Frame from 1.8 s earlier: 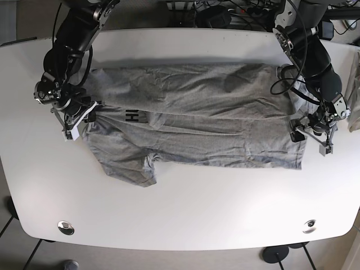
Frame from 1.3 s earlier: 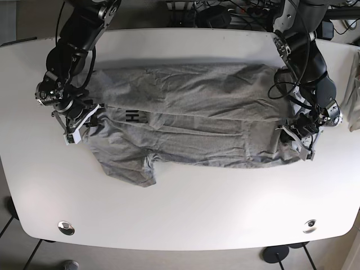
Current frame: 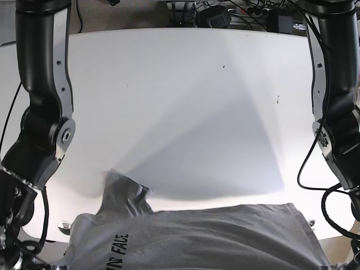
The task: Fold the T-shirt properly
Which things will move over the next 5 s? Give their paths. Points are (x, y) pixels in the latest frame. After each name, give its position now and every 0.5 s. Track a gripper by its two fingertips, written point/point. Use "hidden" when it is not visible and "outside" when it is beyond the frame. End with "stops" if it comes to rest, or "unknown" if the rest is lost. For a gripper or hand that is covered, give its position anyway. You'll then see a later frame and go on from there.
grey T-shirt with black lettering: (188, 239) (188, 170) (188, 147) (186, 171) (188, 231) (194, 218) (190, 181) (186, 144) (185, 130) (188, 129) (188, 123)
robot's left gripper: outside (315, 184)/(314, 184) (308, 131)/(307, 131) (295, 212)/(294, 212) outside (328, 251)/(328, 251) (312, 121)/(312, 120) (318, 114)/(318, 114) (342, 108)/(323, 105) (327, 96)/(309, 92) (314, 81)/(309, 80)
robot's right gripper: outside (74, 161)/(72, 162) (73, 113)/(71, 113) (72, 181)/(70, 181) outside (56, 229)/(54, 229) (70, 111)/(68, 111) (73, 97)/(71, 97) (69, 71)/(43, 74) (87, 73)/(62, 78) (79, 71)/(77, 71)

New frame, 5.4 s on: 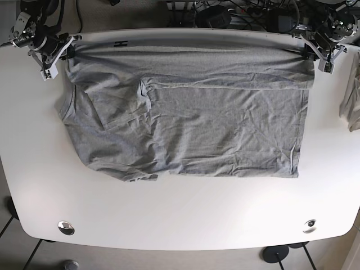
grey T-shirt with black lettering: (186, 110) (184, 108) (184, 108) (184, 108) (184, 108) (183, 108) (181, 99) (179, 87) (177, 78) stops
robot's left gripper: (312, 57)/(308, 56) (326, 91)/(311, 87) (320, 121)/(304, 116) (348, 142)/(327, 148) (316, 165)/(297, 170) (293, 171)/(292, 172) (294, 180)/(293, 180) (299, 129)/(299, 129) (310, 106)/(298, 107) (306, 129)/(290, 128) (298, 118)/(289, 119)
robot's right gripper: (70, 56)/(67, 57) (74, 94)/(51, 99) (94, 160)/(74, 162) (108, 158)/(99, 158) (105, 157)/(103, 157) (103, 160)/(102, 160) (86, 168)/(85, 168) (76, 112)/(75, 112) (92, 82)/(75, 85) (105, 90)/(82, 94) (96, 89)/(94, 89)

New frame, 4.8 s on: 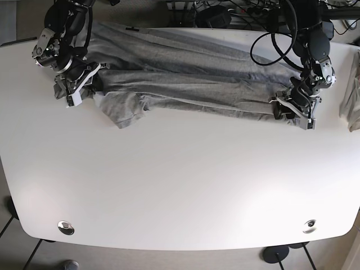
grey T-shirt with black lettering: (177, 78) (177, 73) (178, 71) (179, 71) (183, 89) stops
robot's left gripper: (291, 121)/(281, 121) (300, 116)/(291, 117) (301, 116)/(292, 117) (310, 99)/(300, 99) (306, 94)/(296, 93) stops
robot's right gripper: (99, 91)/(98, 91) (84, 68)/(82, 69) (92, 52)/(73, 55) (96, 61)/(89, 62) (78, 103)/(71, 104) (117, 136)/(98, 143) (125, 131)/(106, 137) (114, 140)/(113, 140) (88, 109)/(86, 110) (72, 94)/(56, 93) (82, 127)/(65, 122)

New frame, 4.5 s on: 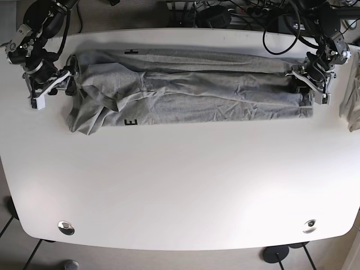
grey T-shirt with black lettering: (183, 88) (183, 89) (182, 89) (182, 89) (182, 90) (181, 91) (181, 91) (181, 92) (154, 94) (152, 94) (156, 94)
robot's left gripper: (305, 94)/(295, 94) (305, 94)/(296, 94) (305, 94)/(295, 94) (305, 94)/(295, 94) (305, 94)/(295, 94) (319, 106)/(300, 104) (322, 88)/(306, 90) (298, 89)/(296, 89) (217, 95)/(215, 94) (192, 108)/(189, 107) (169, 117)/(154, 102)
robot's right gripper: (72, 94)/(56, 93) (82, 127)/(65, 122) (64, 125)/(62, 124) (70, 127)/(54, 125) (93, 92)/(88, 91) (92, 93)/(87, 92) (92, 95)/(87, 94) (94, 96)/(89, 95) (94, 96)/(89, 95) (94, 96)/(89, 95) (100, 96)/(95, 96)

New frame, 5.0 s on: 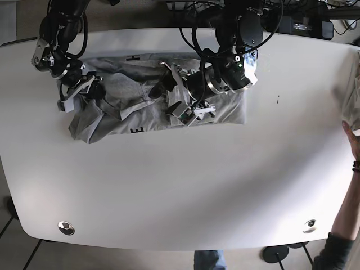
grey T-shirt with black lettering: (156, 94) (156, 95) (156, 95) (157, 96) (174, 99) (184, 100) (184, 97) (188, 96) (200, 96) (211, 96) (219, 95)
robot's left gripper: (169, 117)/(154, 102) (235, 98)/(233, 97) (239, 94)/(237, 93) (238, 93)/(236, 92) (220, 90)/(218, 90) (218, 90)/(216, 90) (233, 104)/(231, 103) (272, 102)/(269, 102) (270, 92)/(268, 92) (277, 87)/(275, 86) (291, 91)/(289, 90)
robot's right gripper: (100, 96)/(95, 96) (81, 115)/(66, 111) (97, 104)/(85, 100) (97, 108)/(95, 107) (160, 109)/(157, 111) (190, 109)/(179, 116) (214, 95)/(192, 116) (163, 105)/(142, 111) (226, 114)/(206, 125) (228, 91)/(208, 103) (267, 105)/(251, 121)

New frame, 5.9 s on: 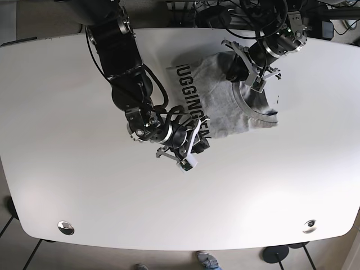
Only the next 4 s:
grey T-shirt with black lettering: (222, 94) (217, 101) (207, 112) (197, 123) (205, 121) (212, 120) (297, 108) (348, 96) (355, 93)
robot's left gripper: (234, 82)/(232, 80) (246, 88)/(244, 87) (228, 139)/(227, 138) (233, 164)/(226, 157) (225, 157)/(214, 156) (220, 141)/(210, 139) (305, 123)/(296, 120) outside/(359, 111) (315, 125)/(306, 120)
robot's right gripper: (203, 147)/(199, 150) (182, 134)/(179, 136) (161, 113)/(158, 115) (152, 120)/(148, 121) (187, 79)/(184, 82) (163, 90)/(159, 92) (160, 99)/(156, 102) (165, 95)/(161, 98) (153, 102)/(149, 105)

